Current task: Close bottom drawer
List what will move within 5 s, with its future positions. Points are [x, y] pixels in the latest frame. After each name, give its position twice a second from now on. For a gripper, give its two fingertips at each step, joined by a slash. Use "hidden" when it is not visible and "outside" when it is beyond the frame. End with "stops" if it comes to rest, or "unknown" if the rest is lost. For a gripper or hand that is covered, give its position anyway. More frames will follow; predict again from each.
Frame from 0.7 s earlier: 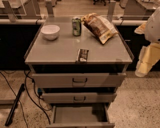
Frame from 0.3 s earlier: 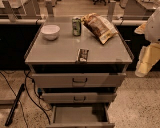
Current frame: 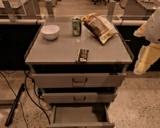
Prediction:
robot gripper with yellow fingers: [134, 34]/[137, 73] [130, 55]/[129, 72] [123, 75]/[122, 79] [112, 95]/[112, 98] [109, 101]/[108, 104] [109, 111]/[109, 113] [109, 118]/[109, 120] [108, 125]/[108, 126] [107, 127]/[107, 127] [106, 127]/[106, 127] [104, 127]/[104, 127]

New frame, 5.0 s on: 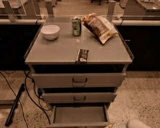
gray bottom drawer: [80, 118] [80, 118] [80, 118] [80, 118] [80, 118] [80, 118] [80, 116] [80, 113] [80, 110] [80, 107] [80, 104]
robot gripper with yellow fingers: [104, 127]/[104, 127] [105, 127]/[105, 127] [103, 127]/[103, 127] [100, 127]/[100, 127] [97, 127]/[97, 127] [97, 127]/[97, 127] [95, 126]/[95, 127] [93, 123]/[93, 125] [92, 120]/[91, 122] [91, 117]/[90, 119] [90, 114]/[90, 116]

